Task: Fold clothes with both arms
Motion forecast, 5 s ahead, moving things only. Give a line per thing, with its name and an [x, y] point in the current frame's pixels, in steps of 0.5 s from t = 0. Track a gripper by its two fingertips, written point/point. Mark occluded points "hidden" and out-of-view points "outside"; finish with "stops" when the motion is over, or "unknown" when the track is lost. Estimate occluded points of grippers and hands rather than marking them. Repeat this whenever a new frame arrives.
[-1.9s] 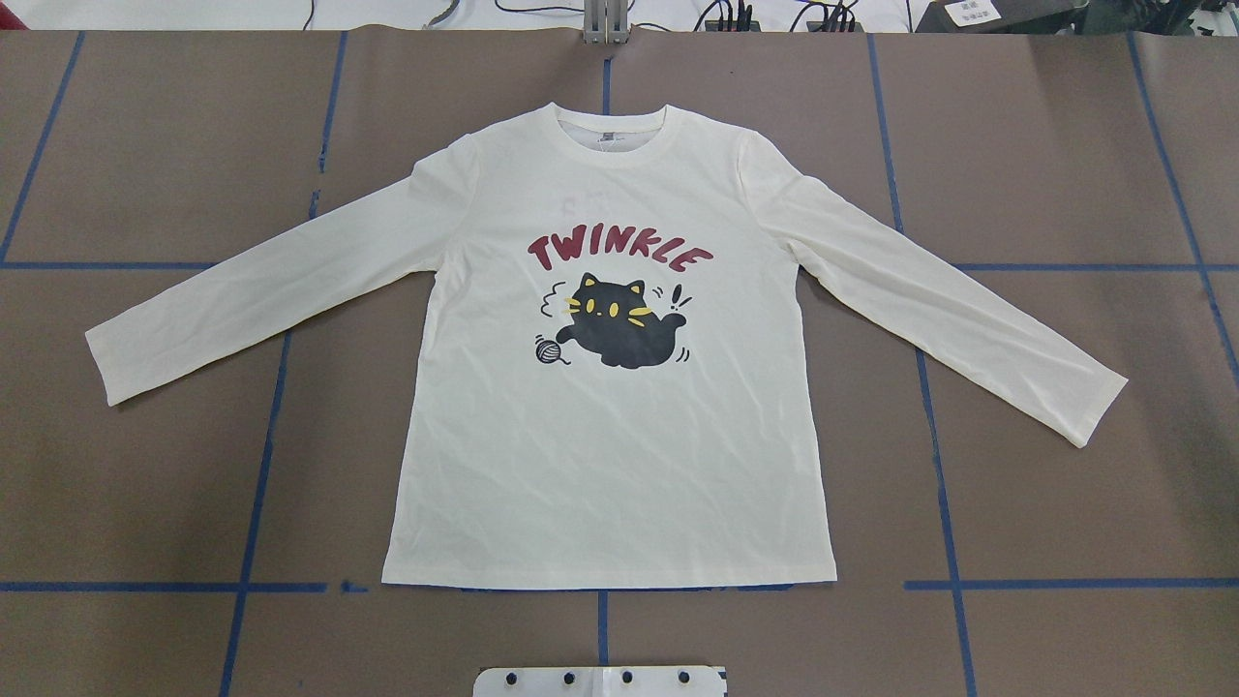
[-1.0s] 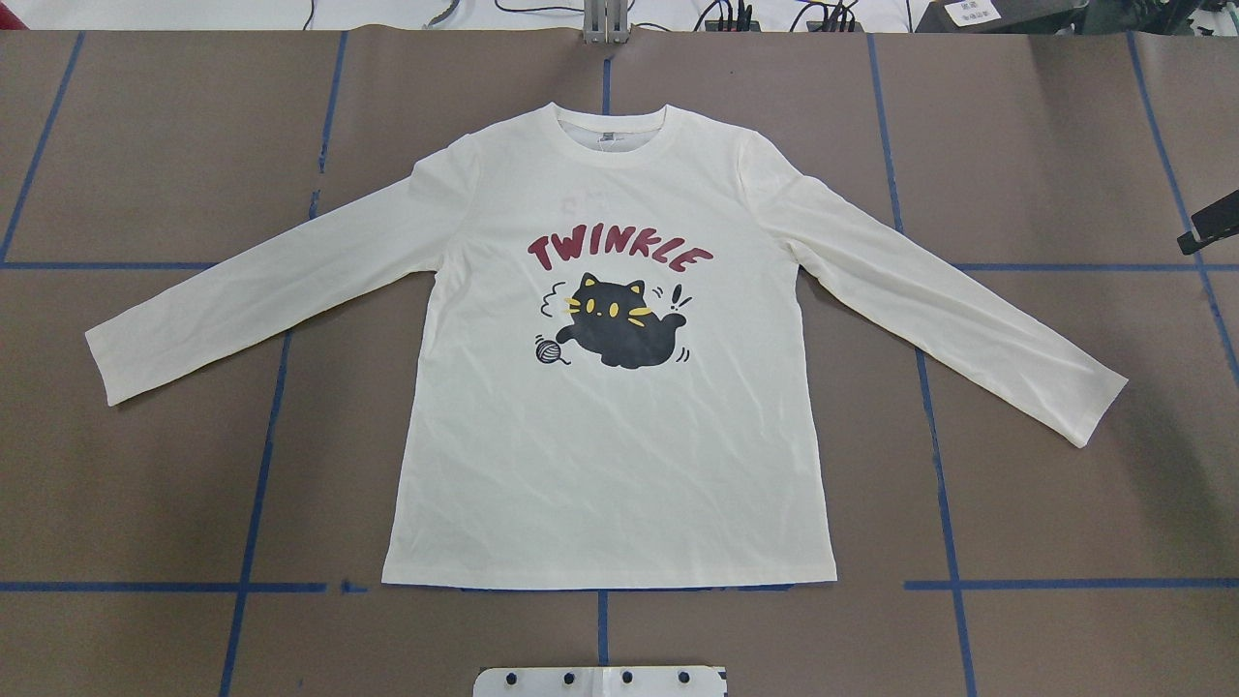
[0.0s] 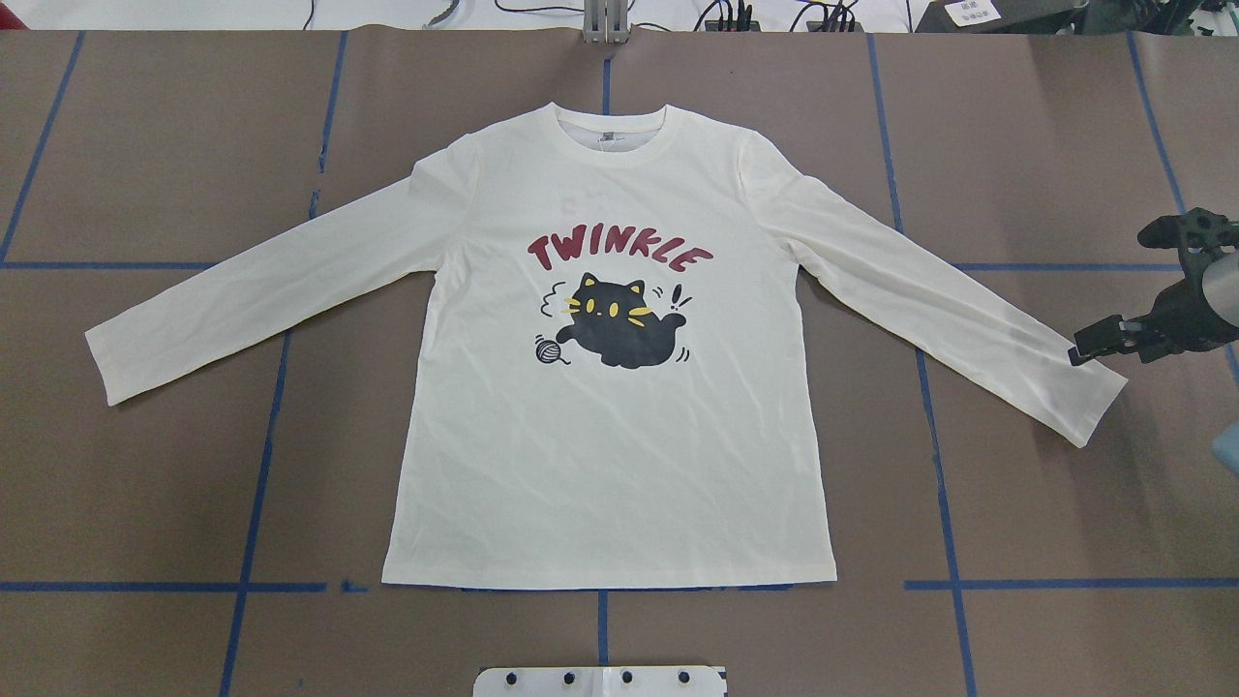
white long-sleeve cat shirt: [608, 347] [608, 347] [608, 347] [608, 347] [606, 346] [598, 345] [583, 343] [571, 343] stops
robot's right gripper: [1074, 357]/[1139, 354] [1071, 381]/[1136, 378] [1080, 389]/[1130, 387] [1097, 385]/[1099, 385] [1050, 349]/[1051, 349] [918, 279]/[919, 279] [742, 146]/[744, 146] [529, 164]/[531, 164] [522, 215]/[523, 215] [488, 192]/[491, 192] [426, 180]/[451, 183]

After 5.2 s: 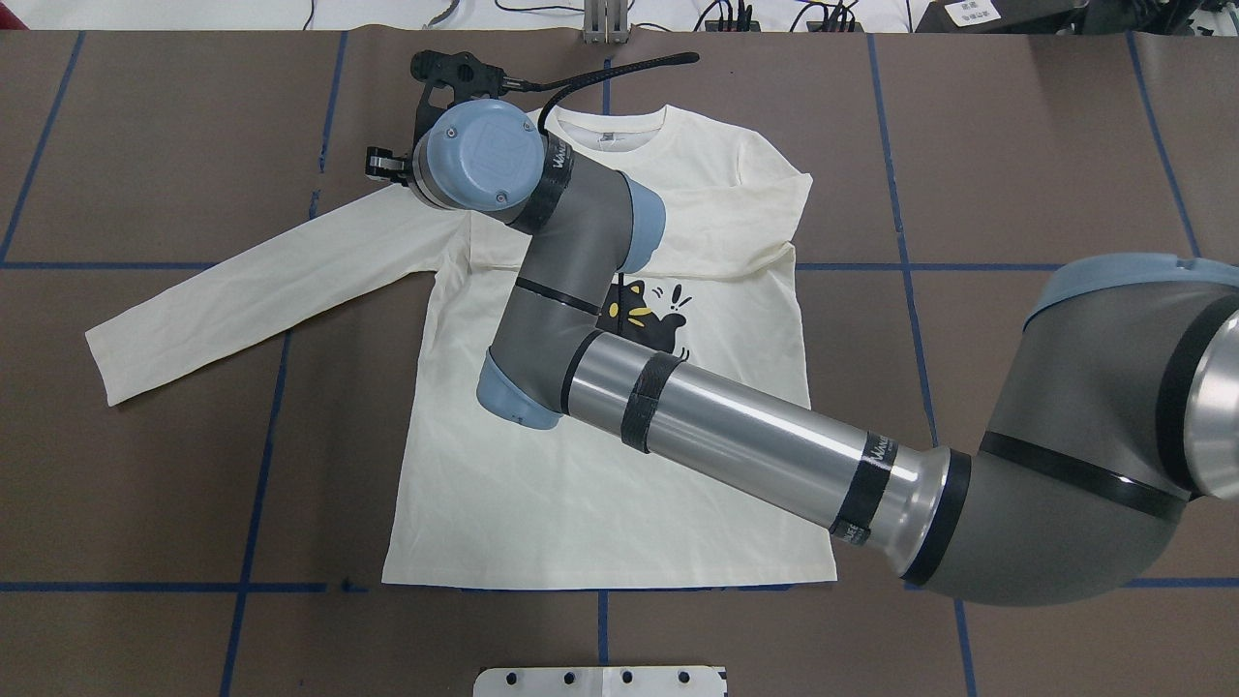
robot's left gripper: outside outside outside [35, 341]/[111, 316] [59, 361]/[130, 336] [62, 366]/[132, 342] [73, 374]/[142, 352] [88, 371]/[137, 355] [107, 366]/[125, 360] [124, 358]/[127, 357] [189, 322]/[192, 321]
robot's right gripper: [404, 175]/[451, 183] [431, 186]/[509, 206] [629, 190]/[707, 206] [801, 220]/[882, 225] [824, 230]/[906, 235] [822, 231]/[904, 237] [819, 231]/[901, 237] [814, 231]/[896, 237] [815, 232]/[897, 238] [816, 232]/[898, 239] [833, 236]/[915, 243]

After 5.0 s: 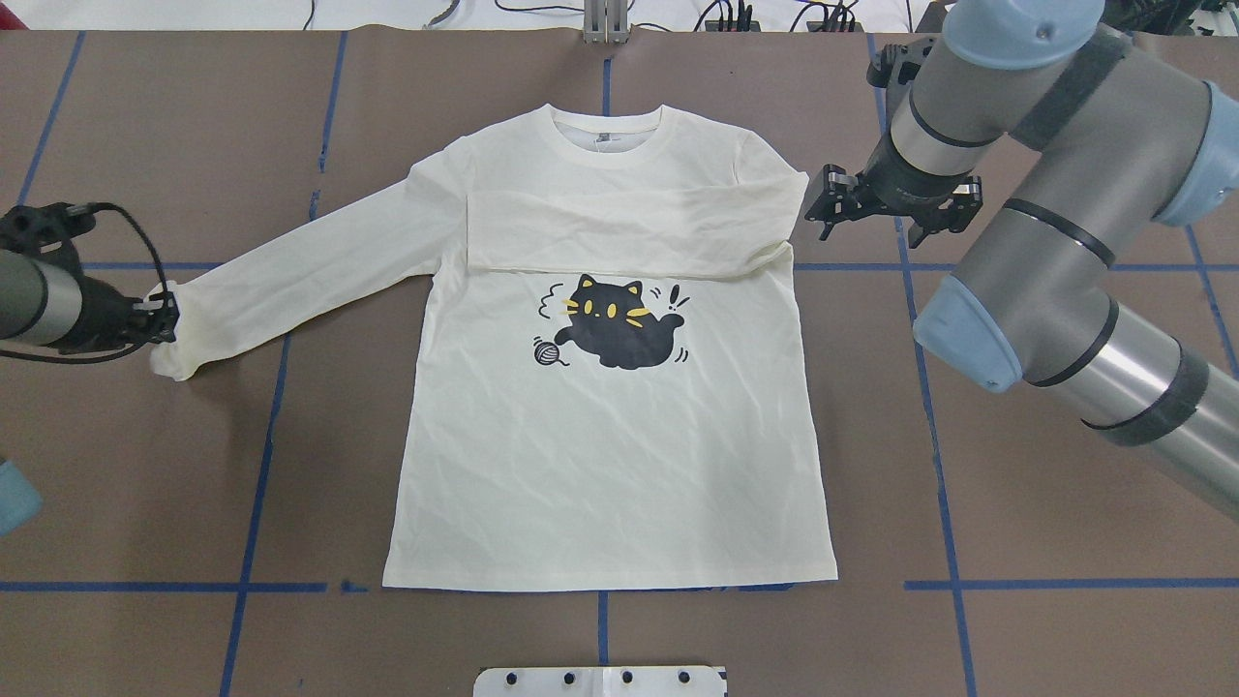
white long-sleeve cat shirt: [573, 347] [586, 348] [598, 350] [610, 353] stops
robot's left gripper: [198, 317]/[201, 316] [357, 222]/[360, 221] [557, 137]/[561, 135] [751, 225]/[754, 223] [772, 275]/[776, 273] [832, 337]/[869, 318] [734, 310]/[807, 285] [568, 302]/[645, 296] [449, 317]/[527, 324] [438, 321]/[517, 329] [439, 321]/[517, 329]
robot's right gripper: [837, 237]/[920, 244] [913, 267]/[998, 276] [956, 295]/[1043, 304] [970, 301]/[1057, 308] [967, 298]/[1054, 305] [965, 298]/[1052, 306] [929, 302]/[1014, 316] [816, 397]/[896, 421] [781, 538]/[859, 559] [795, 585]/[872, 604] [789, 576]/[865, 595]

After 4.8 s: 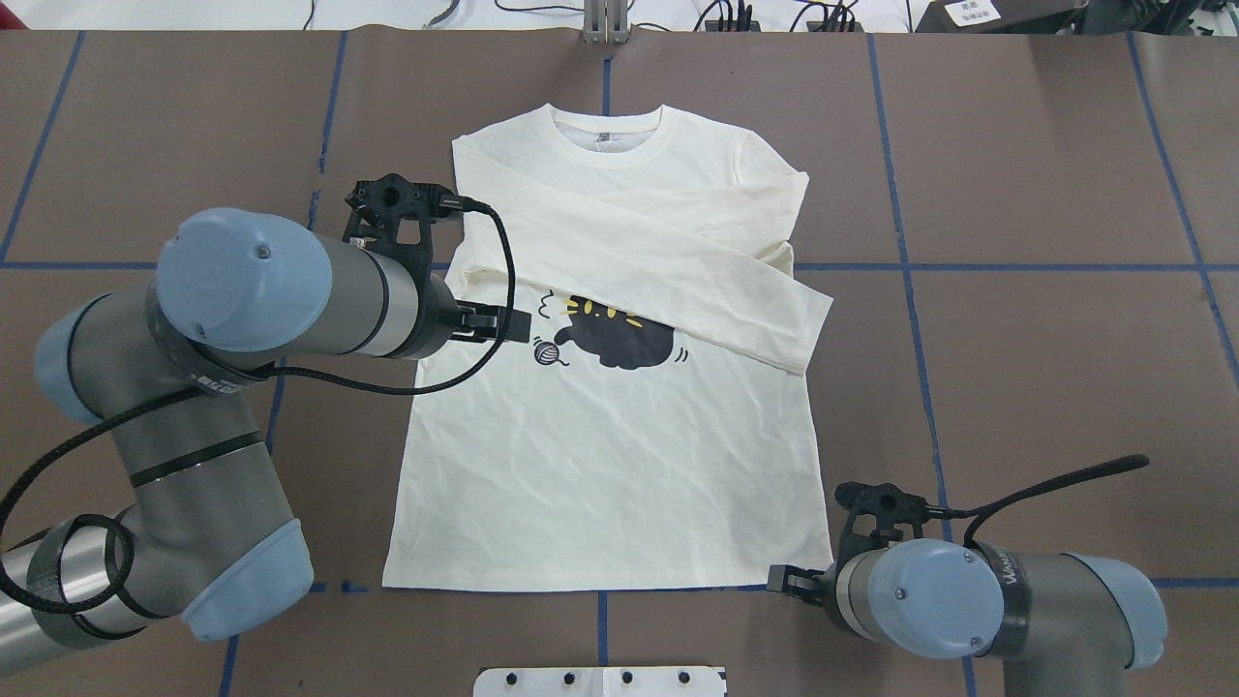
robot's left gripper: [438, 321]/[517, 329] [440, 322]/[518, 330] [442, 322]/[521, 330] [443, 321]/[522, 328] [443, 323]/[522, 330] [442, 323]/[521, 331] [442, 323]/[521, 330] [442, 324]/[521, 331] [440, 358]/[518, 359] [413, 487]/[489, 473] [376, 522]/[450, 506]
robot's right gripper: [792, 585]/[868, 603] [789, 567]/[864, 586] [786, 562]/[863, 581] [783, 556]/[857, 575] [786, 546]/[855, 563] [795, 549]/[836, 560] [800, 552]/[827, 559] [807, 554]/[816, 556] [787, 541]/[789, 542] [773, 521]/[776, 522] [772, 510]/[775, 511]

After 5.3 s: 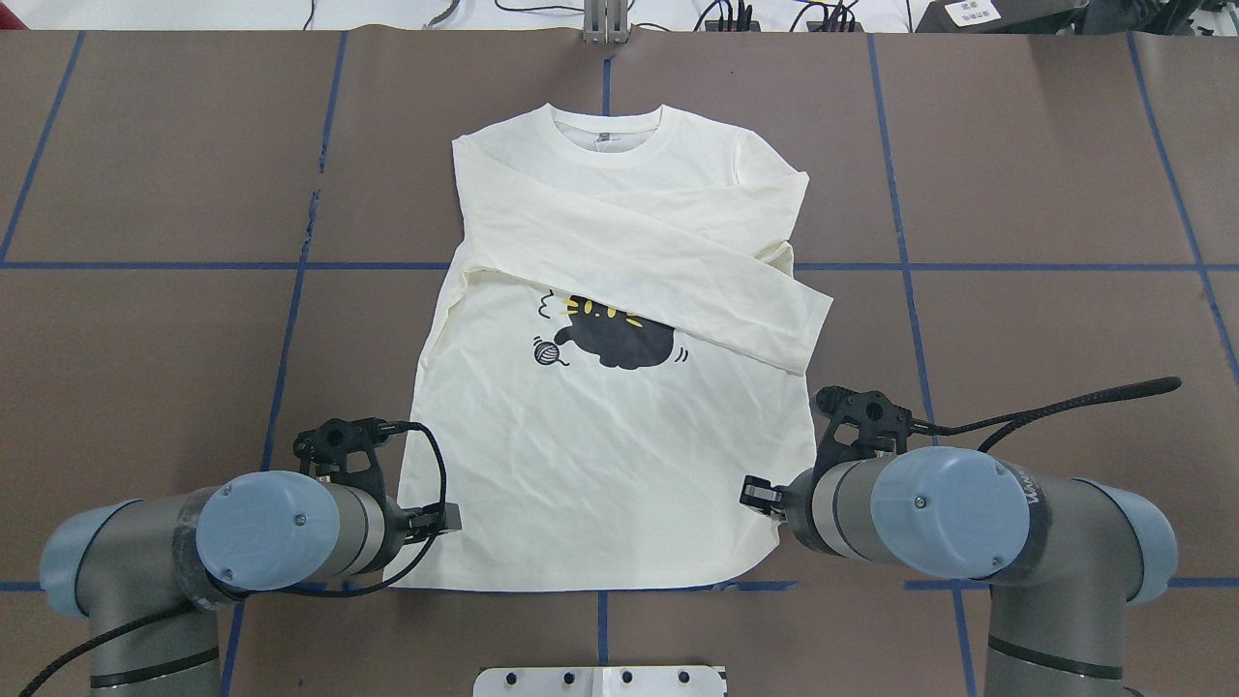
robot's left gripper: [372, 537]/[443, 521] [366, 559]/[434, 544] [364, 571]/[426, 557] [372, 586]/[427, 573] [382, 586]/[418, 577] [377, 588]/[415, 579] [364, 593]/[421, 580] stops

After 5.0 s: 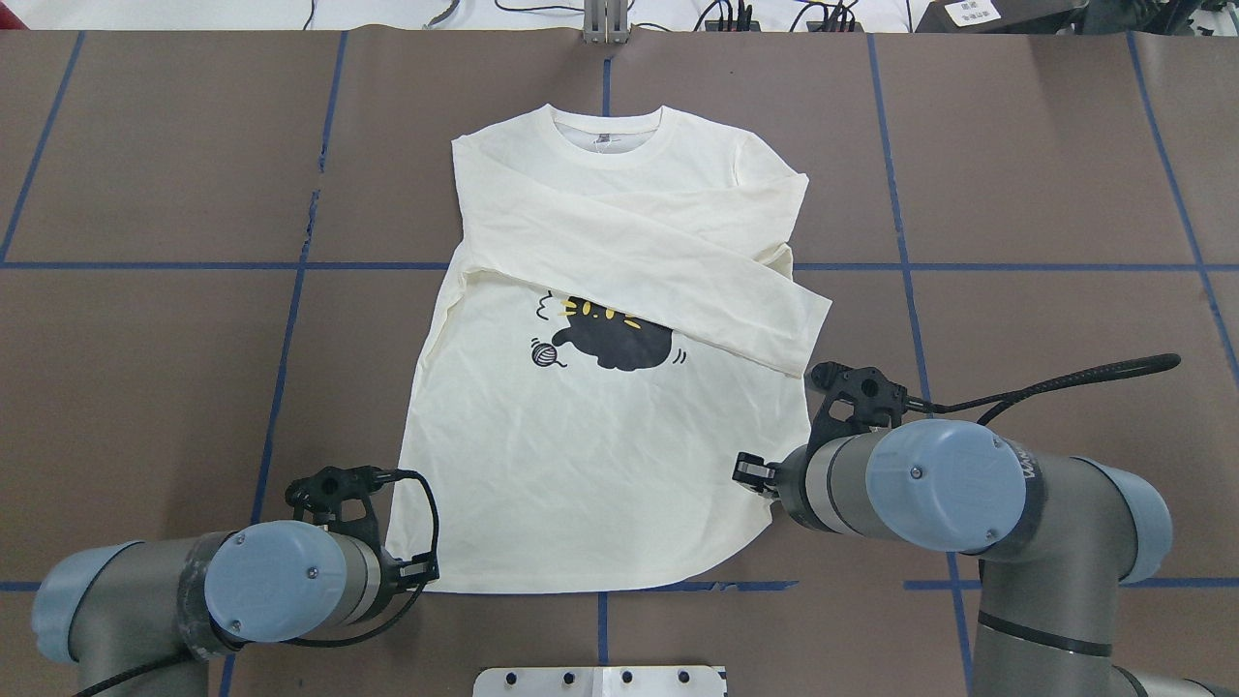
white long-sleeve cat shirt: [612, 354] [610, 355] [608, 356] [610, 365] [617, 401] [626, 461] [628, 449] [627, 413] [624, 367] [621, 338] [616, 324]
robot's left gripper: [366, 586]/[418, 575] [393, 580]/[408, 576] [416, 575]/[419, 574] [425, 576]/[428, 575] [424, 640]/[427, 639] outside [412, 694]/[416, 694] [407, 543]/[411, 543] [416, 400]/[419, 400] [407, 301]/[410, 300] [410, 256]/[413, 255]
robot's right gripper: [764, 486]/[767, 487] [766, 485]/[768, 486] [766, 484]/[768, 485] [788, 496]/[791, 496] [828, 559]/[830, 560] [864, 651]/[867, 651] [872, 592]/[876, 593] [861, 470]/[864, 471] [827, 333]/[829, 334] [809, 234]/[811, 235] [782, 184]/[784, 184]

